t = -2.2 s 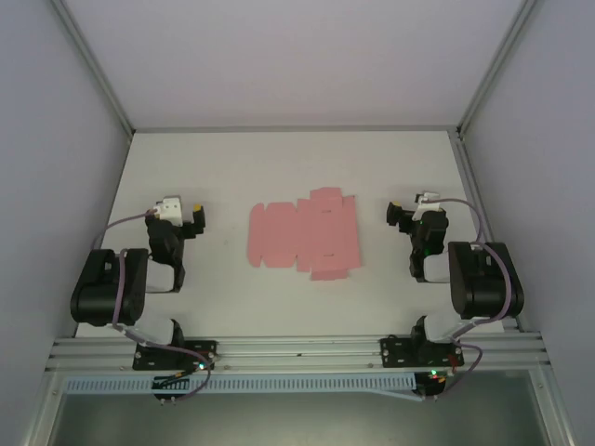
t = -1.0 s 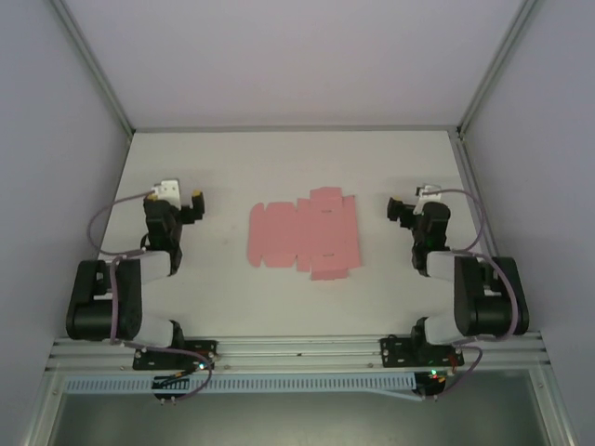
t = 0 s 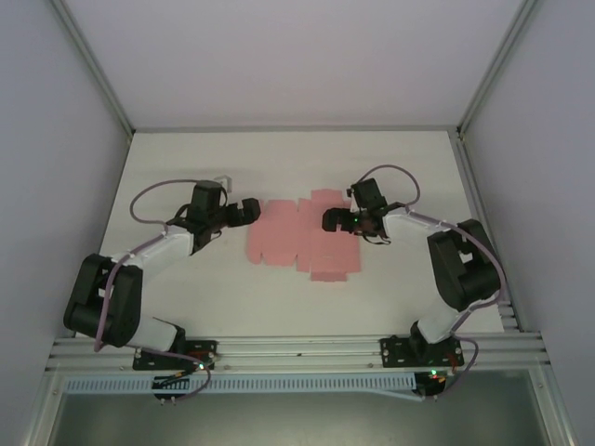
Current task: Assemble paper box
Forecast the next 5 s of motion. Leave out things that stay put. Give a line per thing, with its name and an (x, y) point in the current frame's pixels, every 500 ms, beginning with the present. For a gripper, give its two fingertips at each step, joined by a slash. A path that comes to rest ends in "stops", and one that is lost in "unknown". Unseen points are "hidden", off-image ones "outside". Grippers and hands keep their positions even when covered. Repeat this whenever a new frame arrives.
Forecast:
pink paper box: (306, 234) (308, 233) (310, 230) (304, 201) (305, 176) (308, 172) (307, 174) (304, 217) (307, 237) (311, 248) (313, 251)
robot's left gripper: (226, 209)/(254, 203) (241, 222)/(266, 216) (266, 217)/(277, 213) (268, 187)/(268, 187) (259, 167)/(259, 167) (255, 165)/(255, 165) (253, 168)/(253, 168) (198, 195)/(228, 183) (229, 173)/(259, 172) (286, 177)/(301, 196) (295, 186)/(301, 199)
robot's right gripper: (326, 222)/(354, 225) (328, 222)/(355, 225) (328, 220)/(355, 224) (352, 201)/(378, 207) (357, 203)/(374, 204) (363, 187)/(367, 187) (365, 185)/(365, 185) (351, 217)/(351, 217) (347, 217)/(347, 217) (338, 209)/(338, 209) (337, 212)/(337, 212)

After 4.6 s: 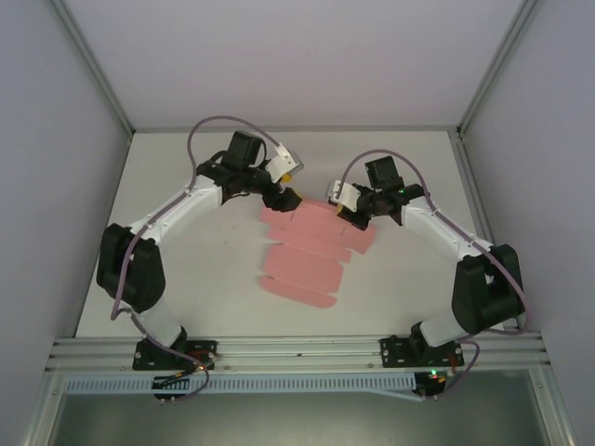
pink paper box: (312, 250) (313, 251) (311, 237) (307, 226) (303, 222) (303, 220) (302, 221) (301, 221) (301, 220) (303, 222) (305, 223)
robot's left gripper: (291, 179)/(302, 197) (298, 191)/(301, 198) (307, 184)/(307, 184) (310, 169)/(312, 170) (288, 163)/(315, 171) (283, 169)/(305, 175) (292, 170)/(306, 177) (292, 172)/(307, 184) (305, 185)/(317, 198) (315, 181)/(327, 194) (245, 191)/(273, 199)

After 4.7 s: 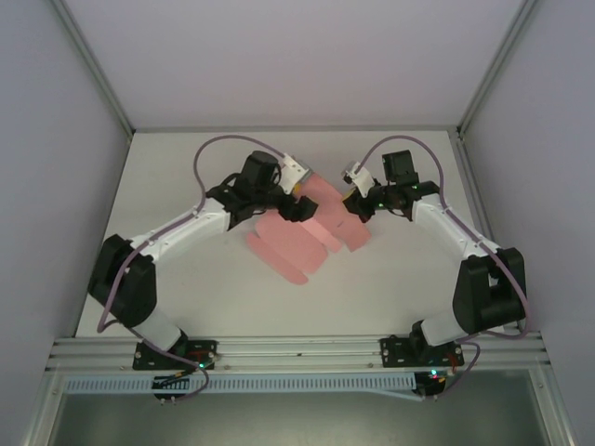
pink paper box: (305, 223) (305, 223) (306, 224) (307, 224) (310, 226) (312, 230) (311, 232) (313, 232) (317, 242) stops
robot's left gripper: (298, 187)/(316, 201) (240, 192)/(265, 195) (266, 194)/(279, 196) (278, 199)/(280, 199) (292, 202)/(292, 202) (299, 209)/(299, 209) (297, 208)/(314, 217) (255, 192)/(289, 197) (220, 200)/(254, 196) (203, 189)/(232, 179) (251, 181)/(274, 182)
robot's right gripper: (342, 201)/(342, 200) (343, 201)/(343, 201) (342, 202)/(342, 202) (341, 202)/(341, 202) (344, 203)/(344, 203) (345, 202)/(346, 202) (341, 207)/(341, 207) (337, 206)/(337, 206) (335, 211)/(335, 211) stops

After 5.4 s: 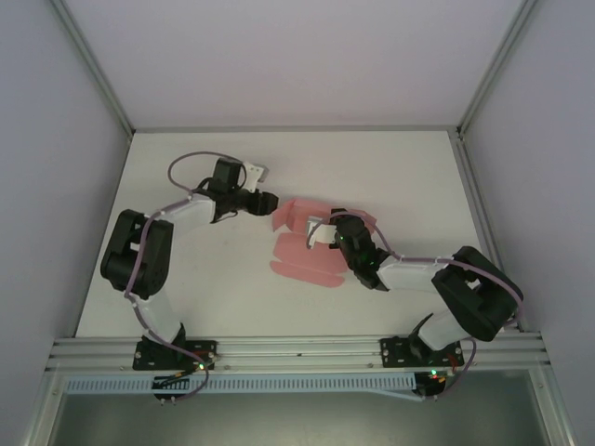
pink paper box: (319, 240) (321, 242) (320, 248) (318, 253) (317, 254) (315, 251) (315, 253) (315, 251) (315, 247) (314, 242) (310, 232)
robot's left gripper: (264, 197)/(277, 200) (275, 214)/(285, 220) (280, 227)/(288, 234) (289, 223)/(297, 232) (295, 217)/(301, 222) (296, 213)/(298, 214) (284, 215)/(291, 218) (287, 213)/(294, 217) (291, 214)/(291, 214) (291, 213)/(291, 213) (288, 196)/(288, 196)
robot's right gripper: (332, 210)/(332, 210) (333, 211)/(333, 211) (333, 219)/(333, 219) (331, 225)/(331, 224) (331, 225)/(331, 225) (332, 225)/(332, 224) (328, 223)/(328, 223) (329, 223)/(329, 223) (328, 221)/(328, 221) (327, 221)/(327, 220) (313, 217)/(333, 185)

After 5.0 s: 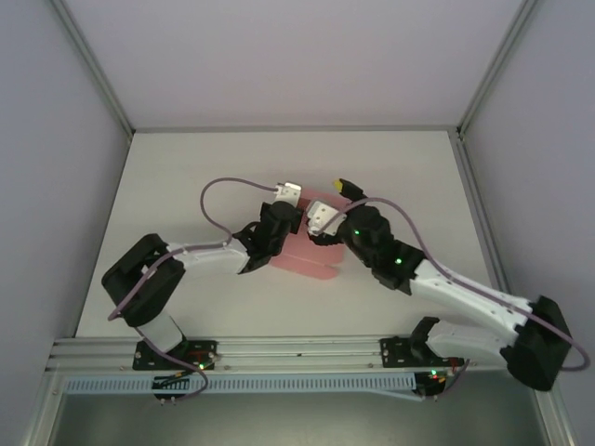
pink paper box: (310, 232) (304, 232) (302, 231) (301, 231) (298, 227) (294, 221) (292, 223) (291, 225) (291, 222) (289, 225) (289, 230)
robot's left gripper: (288, 196)/(288, 196) (274, 198)/(274, 198) (272, 201)/(272, 201) (271, 203)/(271, 203) (269, 198)/(269, 198) (256, 194)/(256, 194) (259, 195)/(259, 195) (257, 199)/(257, 199) stops
robot's right gripper: (313, 216)/(333, 185) (355, 174)/(396, 157) (333, 204)/(362, 186) (324, 204)/(352, 190) (334, 196)/(366, 186) (349, 217)/(382, 210) (334, 199)/(365, 191) (310, 211)/(339, 198) (325, 206)/(358, 194) (373, 181)/(408, 178) (337, 201)/(353, 190)

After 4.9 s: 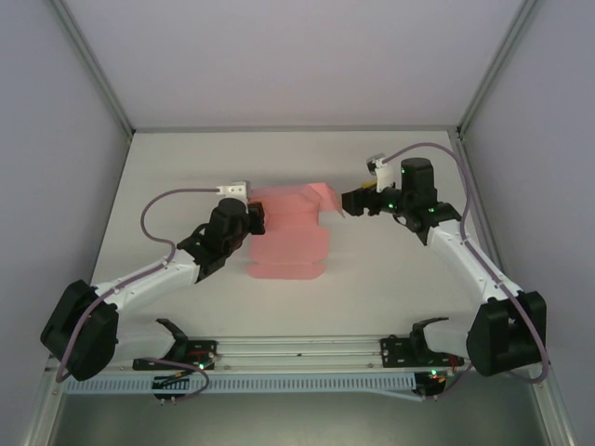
pink paper box: (289, 230) (287, 232) (287, 233) (287, 233) (287, 235) (286, 234) (296, 225) (301, 222) (298, 219) (292, 216) (279, 216)
robot's left gripper: (257, 202)/(257, 202) (258, 203)/(258, 203) (258, 204)/(258, 204) (258, 206)/(258, 206) (259, 206)/(259, 206) (261, 205)/(261, 205) (262, 203)/(262, 203) (267, 198)/(267, 198) (263, 203)/(263, 203) (264, 187)/(264, 187) (259, 184)/(259, 184)
robot's right gripper: (342, 195)/(360, 186) (320, 219)/(328, 206) (307, 225)/(316, 212) (320, 214)/(338, 196) (331, 213)/(343, 202) (310, 219)/(318, 208) (309, 196)/(315, 193) (326, 186)/(327, 186) (321, 191)/(322, 191) (291, 204)/(317, 187) (336, 183)/(369, 177)

